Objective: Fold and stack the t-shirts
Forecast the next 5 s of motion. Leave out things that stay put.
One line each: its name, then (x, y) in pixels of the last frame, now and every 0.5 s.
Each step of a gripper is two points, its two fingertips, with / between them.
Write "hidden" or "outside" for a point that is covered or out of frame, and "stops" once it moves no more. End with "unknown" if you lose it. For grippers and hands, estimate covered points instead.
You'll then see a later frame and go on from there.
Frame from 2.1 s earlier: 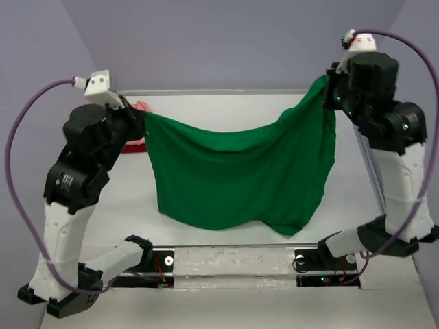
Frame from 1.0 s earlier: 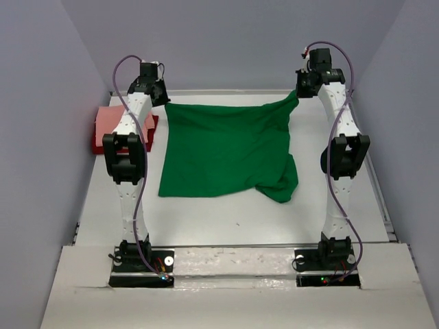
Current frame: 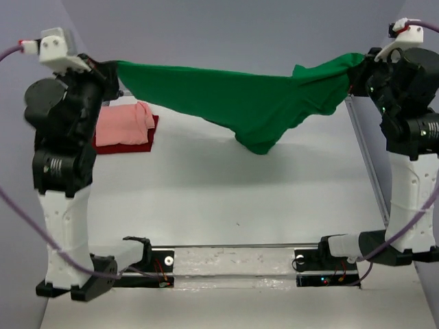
green t-shirt: (241, 98) (238, 141) (243, 155) (252, 144) (249, 150) (226, 157) (216, 157) (222, 162) (243, 156) (261, 158) (272, 161)
robot's left gripper: (119, 59)/(119, 59) (121, 118)/(121, 118) (111, 85)/(111, 85) (104, 103)/(104, 103) (95, 114)/(95, 114) (126, 100)/(126, 100) (105, 119)/(105, 119) (123, 100)/(123, 100) (130, 100)/(130, 100) (146, 110)/(146, 110) (177, 124)/(177, 124)
robot's right gripper: (352, 68)/(352, 68) (365, 105)/(365, 105) (352, 69)/(352, 69) (367, 88)/(367, 88) (378, 96)/(378, 96) (305, 84)/(305, 84) (316, 112)/(316, 112) (337, 81)/(337, 81) (309, 105)/(309, 105) (352, 104)/(352, 104) (377, 116)/(377, 116)

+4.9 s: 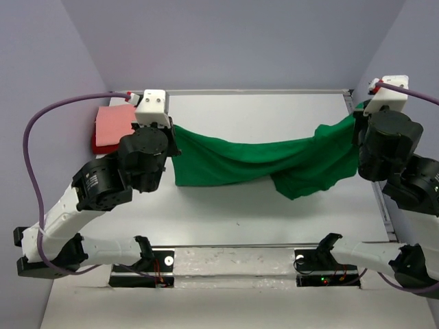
green t-shirt: (274, 159) (259, 167) (232, 157) (233, 149) (230, 140) (230, 146) (229, 152) (229, 155) stops
robot's left gripper: (171, 124)/(171, 124) (167, 107)/(167, 107) (160, 95)/(160, 95) (156, 89)/(156, 89) (159, 85)/(159, 85) (161, 92)/(161, 92) (168, 114)/(168, 114) (161, 115)/(161, 115) (152, 125)/(169, 119) (147, 128)/(168, 122) (151, 158)/(172, 151)
robot's right gripper: (373, 113)/(373, 113) (345, 109)/(345, 109) (320, 100)/(320, 100) (319, 86)/(319, 86) (301, 89)/(301, 89) (295, 96)/(295, 96) (279, 127)/(279, 127) (281, 129)/(281, 129) (278, 132)/(286, 131) (276, 142)/(298, 143) (274, 171)/(295, 176)

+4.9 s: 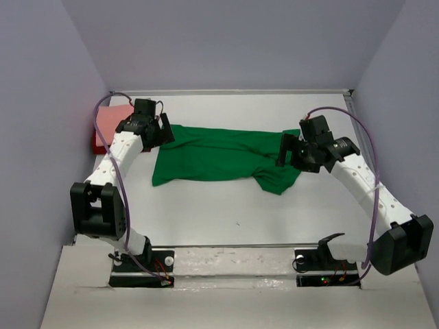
green t-shirt: (230, 157) (230, 157) (230, 157) (230, 157) (230, 156) (224, 155) (222, 159) (231, 167) (236, 171) stops
robot's left gripper: (148, 148)/(170, 141) (150, 172)/(170, 164) (150, 172)/(169, 163) (150, 171)/(170, 163) (150, 171)/(170, 163) (149, 169)/(170, 161) (151, 168)/(172, 161) (155, 165)/(175, 158) (172, 144)/(186, 141) (188, 139)/(188, 139) (190, 140)/(190, 140)
robot's right gripper: (277, 164)/(298, 168) (266, 184)/(285, 191) (266, 186)/(283, 196) (262, 182)/(276, 191) (271, 185)/(271, 185) (276, 174)/(276, 174) (280, 172)/(280, 172) (272, 184)/(286, 192) (283, 164)/(283, 164) (288, 149)/(288, 149) (285, 161)/(285, 161)

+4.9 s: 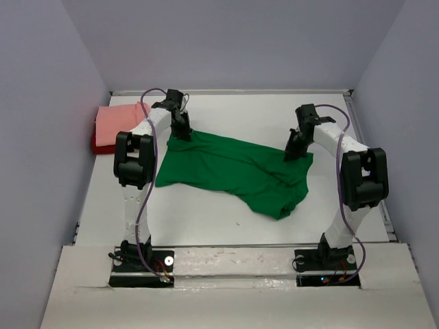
green t-shirt: (236, 171) (236, 171) (236, 171) (236, 171) (235, 169) (236, 161) (237, 156) stops
robot's left gripper: (190, 140)/(190, 140) (191, 142)/(191, 142) (190, 142)/(190, 142) (183, 141)/(183, 141) (178, 145)/(178, 145) (176, 149)/(176, 149) (175, 145)/(175, 145) (167, 129)/(170, 128) (175, 172)/(178, 171) (172, 172)/(175, 171) (171, 169)/(175, 168)
robot's right gripper: (285, 160)/(285, 160) (287, 153)/(287, 153) (306, 158)/(306, 158) (300, 176)/(300, 176) (295, 168)/(295, 168) (292, 146)/(292, 146) (292, 138)/(295, 138) (295, 132)/(313, 135) (281, 187)/(296, 195) (283, 186)/(297, 196) (288, 191)/(302, 202)

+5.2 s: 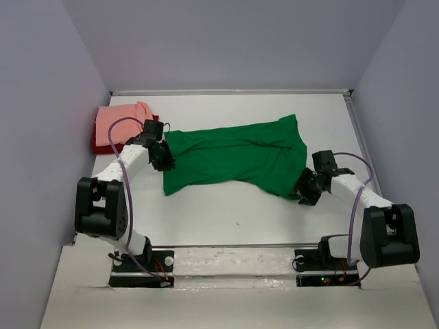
robot's left gripper: (171, 168)/(174, 167) (171, 168)/(174, 167) (161, 170)/(166, 169) (169, 188)/(174, 185) (165, 190)/(170, 187) (163, 194)/(170, 190) (167, 186)/(167, 186) (166, 174)/(166, 174) (168, 176)/(168, 176) (169, 179)/(169, 179) (172, 163)/(172, 163)
robot's right gripper: (289, 195)/(298, 202) (291, 195)/(295, 198) (293, 193)/(293, 193) (292, 187)/(292, 187) (292, 187)/(292, 187) (291, 187)/(291, 187) (294, 187)/(294, 187) (303, 170)/(303, 170) (308, 170)/(308, 170) (310, 170)/(310, 170) (305, 147)/(305, 147)

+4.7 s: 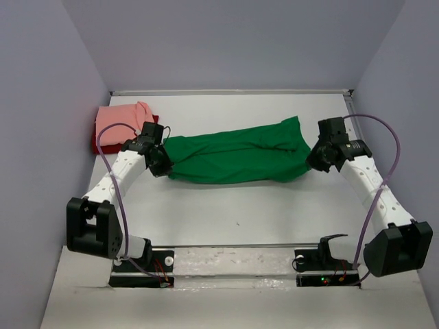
green t-shirt: (240, 155) (241, 150) (242, 146) (243, 145) (240, 144) (238, 143) stops
robot's left gripper: (170, 173)/(170, 173) (171, 159)/(171, 159) (168, 154)/(168, 154) (169, 152)/(169, 152) (169, 147)/(169, 147) (159, 143)/(164, 142) (156, 141)/(175, 135) (181, 138)/(190, 136) (186, 149)/(186, 149) (180, 150)/(180, 150) (179, 144)/(179, 144)
robot's right gripper: (310, 164)/(310, 164) (302, 139)/(302, 139) (296, 134)/(296, 134) (302, 126)/(302, 126) (291, 126)/(308, 132) (291, 120)/(309, 126) (297, 127)/(301, 128) (286, 136)/(286, 136) (288, 135)/(288, 135) stops

